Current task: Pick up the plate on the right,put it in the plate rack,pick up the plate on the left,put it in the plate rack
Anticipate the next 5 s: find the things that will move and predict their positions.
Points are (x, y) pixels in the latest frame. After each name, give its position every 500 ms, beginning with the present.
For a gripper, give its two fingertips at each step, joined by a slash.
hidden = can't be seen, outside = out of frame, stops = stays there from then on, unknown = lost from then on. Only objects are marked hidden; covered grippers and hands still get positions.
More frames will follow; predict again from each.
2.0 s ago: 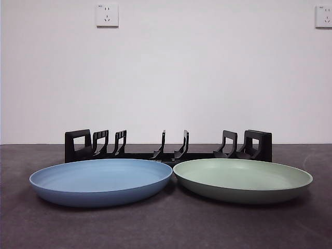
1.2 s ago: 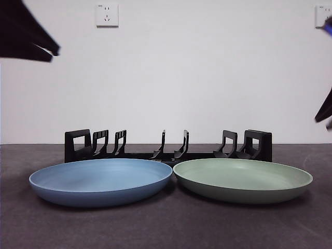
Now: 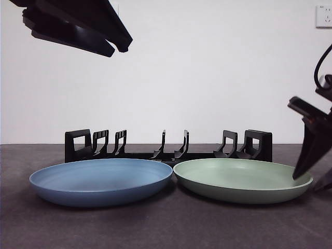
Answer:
green plate: (243, 181) (246, 180) (230, 143) (200, 123) (189, 116) (176, 116) (161, 83) (125, 50) (121, 78) (118, 87) (111, 99)
left gripper: (127, 48)/(112, 53) (125, 54)/(113, 55) (132, 71)/(134, 58) (156, 106)/(162, 82) (169, 121)/(171, 101) (172, 121)/(172, 106) (181, 70)/(178, 62) (140, 16)/(135, 15) (127, 37)/(121, 38) (123, 47)/(117, 49) (120, 60)/(114, 61)
right gripper: (294, 178)/(314, 189) (303, 184)/(311, 187) (287, 142)/(296, 146) (260, 121)/(272, 125) (250, 115)/(263, 120) (233, 104)/(250, 113) (241, 20)/(252, 25) outside outside outside outside

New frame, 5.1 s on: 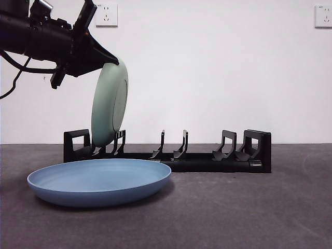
green plate: (110, 102) (108, 115) (113, 117) stops
blue plate: (101, 182) (101, 182) (101, 182) (101, 182) (101, 182) (101, 182) (113, 155) (136, 111) (159, 73) (159, 68) (186, 31)
left gripper: (119, 63)/(113, 64) (117, 76)/(109, 79) (121, 60)/(105, 76) (116, 18)/(100, 35) (78, 12)/(69, 17) (83, 5)/(75, 9) (94, 23)/(100, 20) (113, 56)/(127, 43) (139, 83)/(145, 66) (146, 78)/(150, 66) outside
right gripper: outside outside outside (245, 16)/(265, 23) (179, 85)/(212, 113) (157, 152)/(181, 170) (171, 154)/(184, 160) (199, 118)/(208, 121) (223, 74)/(235, 82) (216, 51)/(240, 72) outside

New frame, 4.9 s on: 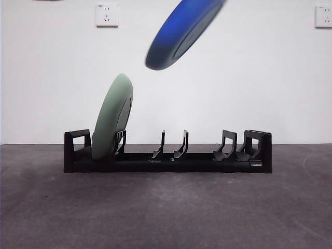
blue plate: (187, 27) (185, 47) (181, 67) (179, 89) (176, 108) (180, 118) (183, 119) stops
left gripper: outside (192, 7)/(187, 8) (188, 22)/(182, 24) (188, 47)/(182, 48) (187, 66)/(181, 67) (188, 68)/(178, 79) (206, 47)/(193, 65) outside outside outside outside

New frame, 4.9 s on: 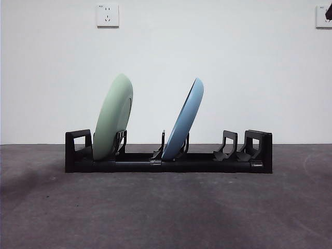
right gripper: (326, 16)/(328, 20) (323, 20)/(325, 24) (323, 20)/(325, 24) (323, 20)/(325, 24) (323, 20)/(325, 24) (323, 21)/(325, 25) (323, 21)/(326, 25) (327, 22)/(329, 26) outside outside outside

